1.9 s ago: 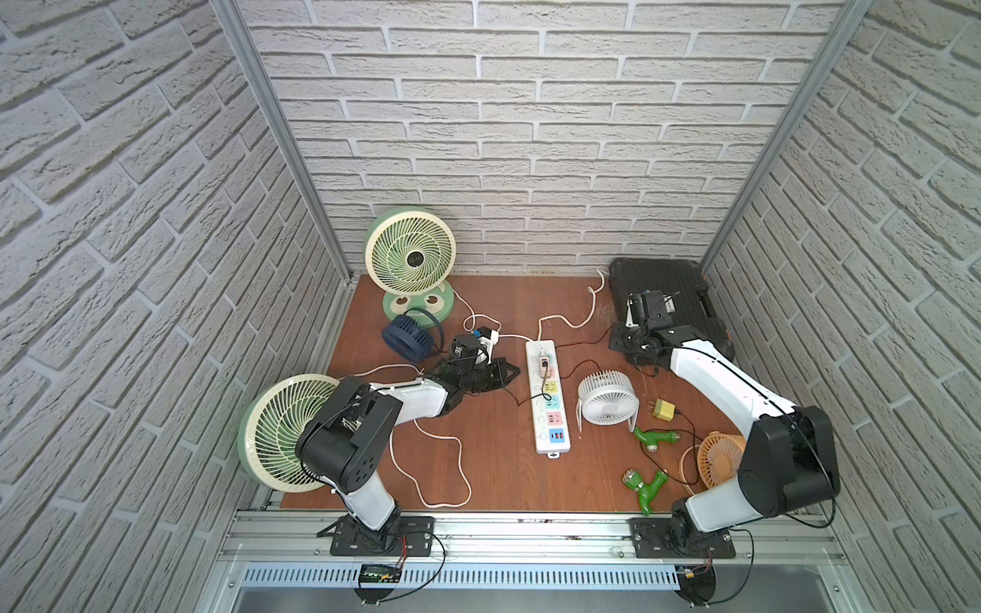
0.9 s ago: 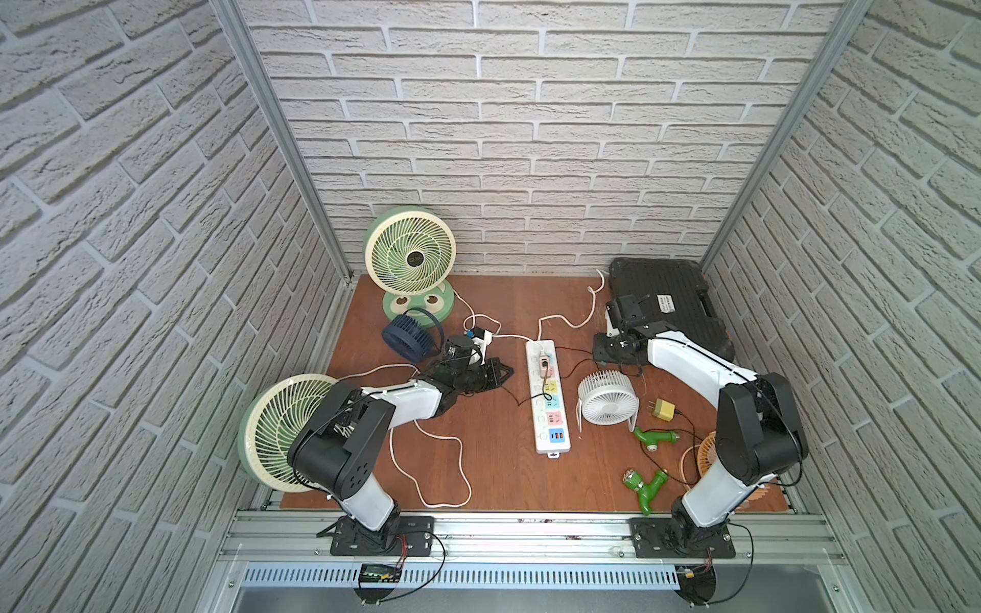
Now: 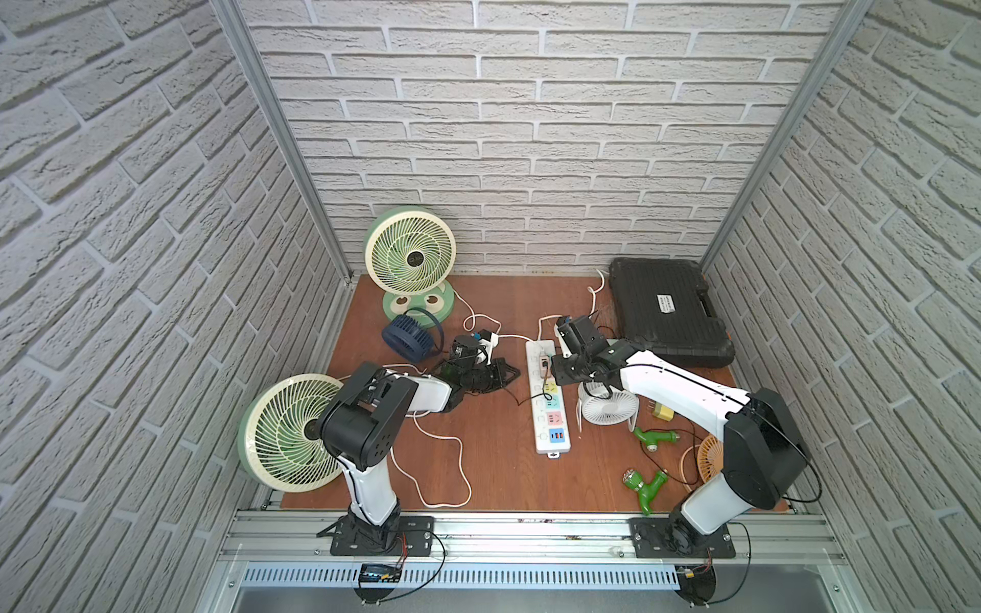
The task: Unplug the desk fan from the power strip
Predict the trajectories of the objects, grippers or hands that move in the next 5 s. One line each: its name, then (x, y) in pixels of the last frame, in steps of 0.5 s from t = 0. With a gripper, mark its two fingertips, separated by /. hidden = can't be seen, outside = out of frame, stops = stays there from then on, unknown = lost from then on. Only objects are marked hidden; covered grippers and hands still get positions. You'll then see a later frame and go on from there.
robot's left gripper: (520, 373)/(520, 373) (521, 373)/(521, 373) (522, 374)/(522, 374) (527, 370)/(527, 370) (536, 365)/(536, 365) stops

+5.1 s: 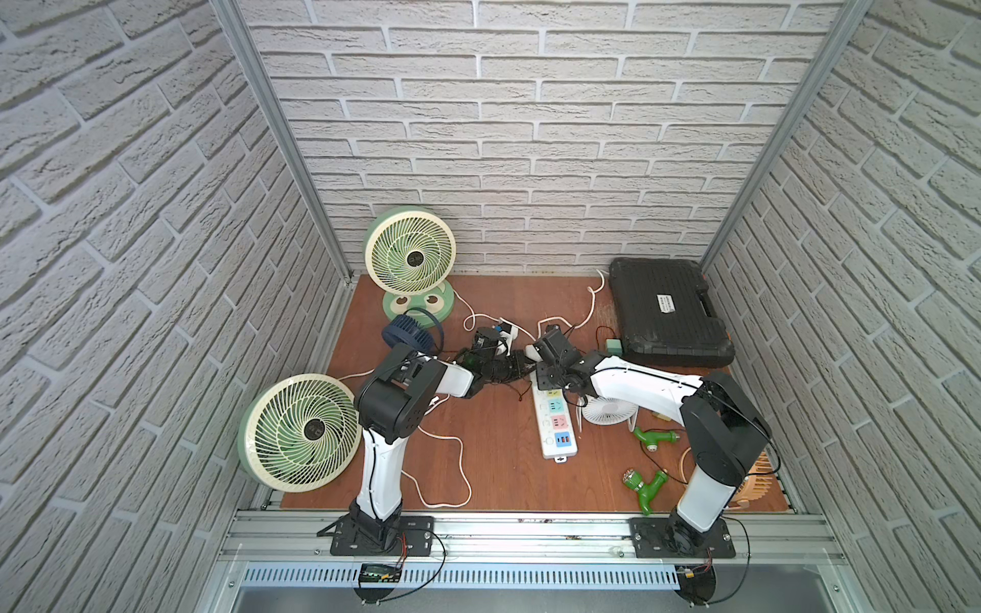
pink adapter with black cable: hidden hidden hidden hidden hidden hidden (471, 362) (468, 381) (469, 400) stops
robot's left gripper: (538, 366)/(539, 366) (538, 366)/(539, 366) (537, 367)/(538, 366) (514, 347)/(515, 347) (481, 351)/(481, 351) (464, 356)/(465, 356) (463, 358)/(464, 358) (470, 358)/(471, 358) (489, 361)/(489, 361) (514, 369)/(514, 369) (531, 376)/(531, 376)
robot's right gripper: (541, 371)/(551, 370) (540, 369)/(551, 369) (543, 359)/(554, 358) (534, 357)/(545, 356) (500, 355)/(509, 353) (473, 357)/(482, 355) (469, 357)/(483, 353) (494, 345)/(508, 340) (521, 358)/(536, 353) (535, 358)/(550, 355) (536, 357)/(549, 355)

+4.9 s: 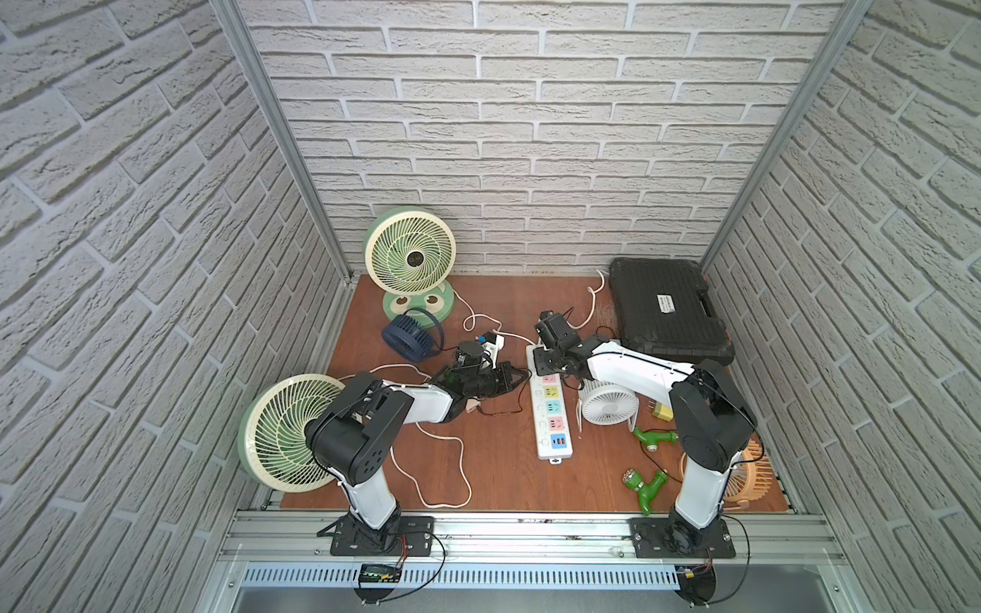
robot's left gripper: (528, 376)/(529, 376) (537, 381)/(538, 381) (543, 385)/(543, 385) (541, 386)/(542, 386) (541, 386)/(541, 386) (541, 385)/(541, 385) (541, 385)/(541, 384) (538, 385)/(539, 385) (511, 359)/(511, 359) (462, 365)/(462, 365) (449, 370)/(449, 369)
robot's right gripper: (536, 357)/(549, 355) (535, 354)/(544, 353) (537, 353)/(542, 352) (536, 354)/(542, 353) (535, 358)/(541, 358) (536, 358)/(541, 357) (538, 357)/(543, 357) (537, 352)/(542, 351) (514, 330)/(519, 329) (485, 320)/(489, 319) (477, 320)/(483, 319)

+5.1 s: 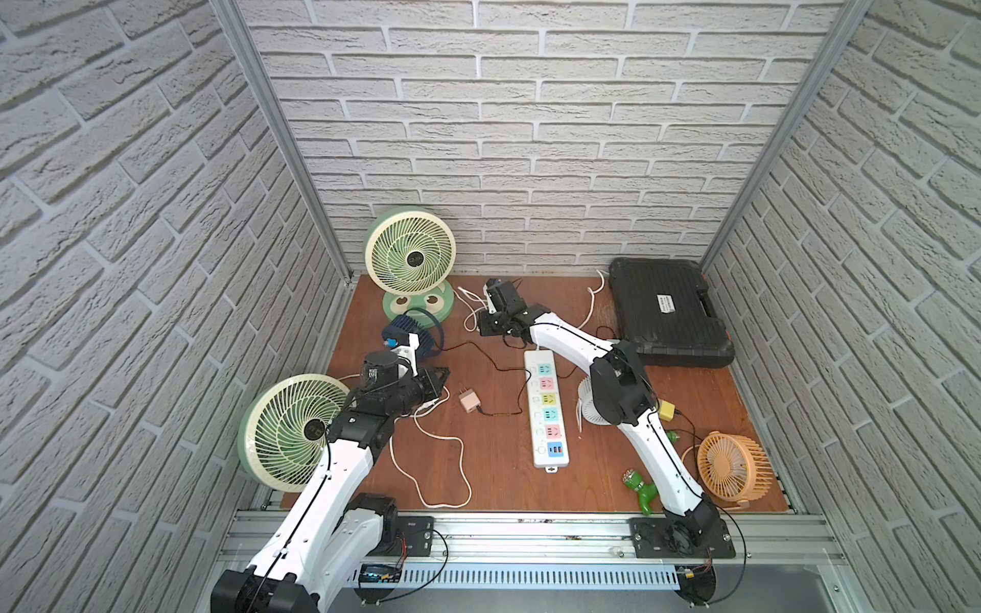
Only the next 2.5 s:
robot's left gripper: (448, 370)/(449, 370) (439, 371)/(440, 370) (422, 363)/(426, 362) (400, 365)/(424, 361) (388, 365)/(424, 364) (395, 358)/(430, 362)
robot's right gripper: (477, 320)/(484, 320) (481, 329)/(497, 327) (520, 314)/(542, 313) (590, 324)/(619, 326) (621, 347)/(655, 351) (621, 341)/(656, 341)

